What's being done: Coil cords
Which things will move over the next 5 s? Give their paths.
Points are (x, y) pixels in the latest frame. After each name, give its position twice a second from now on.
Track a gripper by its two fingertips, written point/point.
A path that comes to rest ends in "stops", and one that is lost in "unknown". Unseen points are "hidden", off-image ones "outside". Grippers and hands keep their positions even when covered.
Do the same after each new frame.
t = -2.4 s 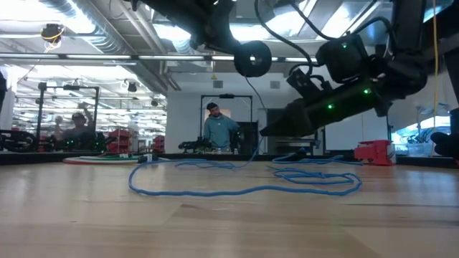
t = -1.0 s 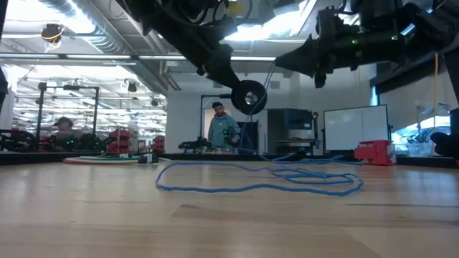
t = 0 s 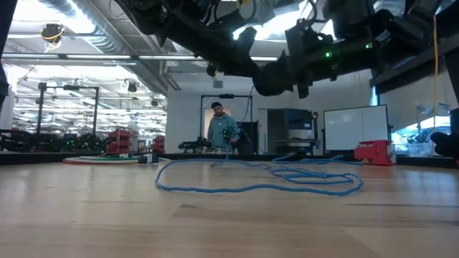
black spool: (271, 79) (273, 67) (272, 67) (268, 62) (263, 55) (262, 51) (263, 50) (255, 53) (244, 73) (241, 88) (248, 87)
blue cord: (267, 170) (266, 169) (266, 170) (266, 169) (265, 168) (266, 168) (266, 168) (270, 168) (276, 167) stops
robot's left gripper: (261, 74)/(261, 74) (263, 58)/(263, 58) (265, 58)/(265, 58) (252, 57)/(252, 57) (252, 53)/(252, 53) (252, 45)/(252, 45) (252, 46)/(252, 46) (247, 49)/(247, 49) (234, 63)/(234, 63) (235, 88)/(235, 88) (237, 80)/(237, 80)
robot's right gripper: (253, 82)/(253, 82) (250, 75)/(250, 75) (252, 95)/(252, 95) (268, 102)/(269, 101) (287, 112)/(291, 107) (249, 121)/(252, 123) (222, 115)/(227, 117) (248, 126)/(249, 126) (283, 105)/(283, 105) (283, 77)/(283, 77) (277, 84)/(277, 84)

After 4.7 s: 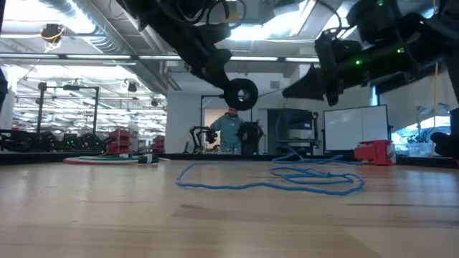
black spool: (241, 94) (252, 83) (264, 72) (271, 65) (271, 60) (270, 53) (269, 49) (270, 48) (270, 45) (272, 32) (273, 24)
blue cord: (279, 168) (276, 167) (273, 166) (272, 166) (275, 166) (273, 165) (267, 167) (266, 167) (269, 167) (273, 167) (274, 166)
robot's left gripper: (230, 91)/(230, 91) (239, 82)/(239, 82) (251, 75)/(251, 75) (263, 61)/(263, 61) (261, 56)/(261, 56) (258, 54)/(258, 54) (257, 52)/(257, 52) (257, 52)/(257, 52) (257, 53)/(257, 53) (260, 32)/(260, 32) (261, 31)/(261, 31)
robot's right gripper: (282, 94)/(282, 94) (267, 57)/(267, 57) (249, 64)/(249, 65) (251, 68)/(251, 68) (264, 92)/(268, 92) (304, 118)/(305, 116) (282, 103)/(284, 106) (238, 124)/(241, 124) (245, 137)/(245, 137) (278, 162)/(278, 162) (274, 159)/(275, 159)

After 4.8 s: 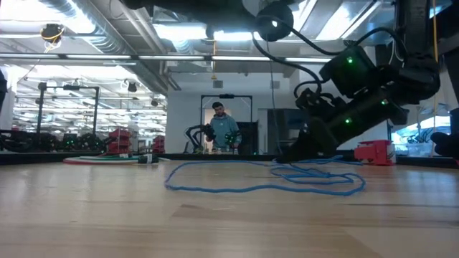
black spool: (274, 21) (273, 29) (273, 27) (273, 26) (273, 26) (273, 27) (271, 28) (254, 51) (243, 82) (256, 92) (267, 87)
blue cord: (275, 166) (273, 166) (270, 166) (269, 166) (269, 166) (271, 166) (277, 165) (288, 163) (289, 160) (280, 159) (275, 162)
robot's left gripper: (262, 26)/(262, 26) (260, 34)/(260, 34) (261, 31)/(261, 31) (261, 32)/(261, 32) (261, 31)/(261, 31) (261, 32)/(261, 32) (260, 33)/(260, 33) (243, 53)/(243, 53) (232, 84)/(232, 84) (244, 93)/(244, 93) (257, 89)/(257, 89)
robot's right gripper: (276, 161)/(277, 161) (273, 151)/(275, 152) (248, 105)/(250, 108) (233, 113)/(235, 113) (235, 115)/(236, 115) (222, 130)/(226, 128) (258, 130)/(258, 130) (288, 118)/(289, 118) (287, 85)/(287, 85) (274, 65)/(274, 65) (247, 80)/(247, 80)

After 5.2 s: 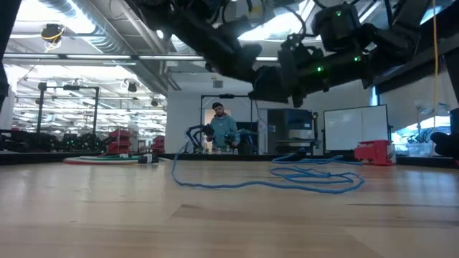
black spool: (270, 83) (262, 69) (262, 61) (264, 56) (264, 54) (264, 55) (265, 55) (265, 55) (264, 56) (263, 57) (255, 68)
blue cord: (274, 163) (277, 164) (276, 164) (274, 163) (273, 163) (273, 163) (273, 163) (274, 163) (276, 163) (280, 163) (290, 161)
robot's left gripper: (257, 80)/(257, 80) (250, 59)/(250, 59) (252, 54)/(252, 54) (251, 56)/(251, 56) (251, 56)/(251, 56) (251, 56)/(251, 56) (251, 57)/(251, 57) (251, 56)/(251, 56) (251, 56)/(251, 56) (250, 58)/(250, 58) (233, 62)/(233, 62)
robot's right gripper: (249, 96)/(249, 96) (259, 109)/(259, 109) (267, 115)/(268, 115) (300, 114)/(300, 113) (261, 137)/(264, 138) (243, 133)/(246, 136) (234, 143)/(237, 146) (236, 144)/(236, 144) (234, 147)/(236, 150) (237, 151)/(237, 152) (264, 132)/(264, 132)

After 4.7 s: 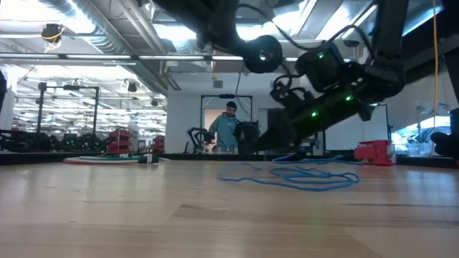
black spool: (263, 54) (248, 81) (240, 100) (249, 100) (255, 95) (255, 92) (255, 89) stops
blue cord: (284, 163) (296, 159) (302, 155) (297, 156) (295, 158) (294, 159) (293, 160) (287, 162) (279, 163) stops
robot's left gripper: (249, 56)/(249, 56) (229, 70)/(229, 70) (228, 96)/(228, 96) (237, 95)/(237, 95) (248, 88)/(248, 88) (253, 83)/(253, 83) (245, 89)/(245, 89) (244, 84)/(244, 84) stops
robot's right gripper: (250, 149)/(250, 149) (275, 117)/(275, 117) (277, 86)/(277, 86) (256, 61)/(256, 61) (237, 75)/(237, 75) (240, 90)/(240, 90) (265, 119)/(266, 120) (310, 135)/(309, 133) (276, 144)/(279, 144) (254, 153)/(258, 154) (250, 150)/(255, 152)

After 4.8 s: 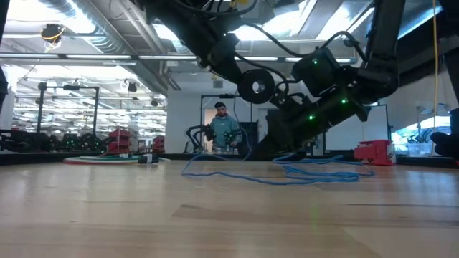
black spool: (256, 86) (256, 86) (257, 85) (257, 85) (251, 93) (253, 100) (262, 101) (258, 98) (270, 64) (253, 84) (255, 97)
blue cord: (278, 163) (276, 163) (275, 163) (278, 163) (289, 164) (288, 159) (284, 157) (289, 158) (293, 158) (294, 158) (288, 156)
robot's left gripper: (244, 83)/(244, 83) (243, 85)/(243, 85) (244, 83)/(244, 83) (245, 83)/(245, 83) (239, 89)/(239, 89) (241, 100)/(241, 100) (251, 98)/(251, 98) (246, 94)/(246, 94) (256, 63)/(256, 63) (242, 79)/(242, 79) (241, 98)/(241, 98)
robot's right gripper: (252, 153)/(257, 154) (259, 152)/(263, 155) (251, 150)/(256, 153) (252, 153)/(253, 154) (272, 143)/(272, 143) (276, 93)/(276, 93) (263, 73)/(263, 73) (279, 94)/(279, 95) (295, 120)/(295, 120) (296, 106)/(296, 106) (282, 78)/(282, 78)

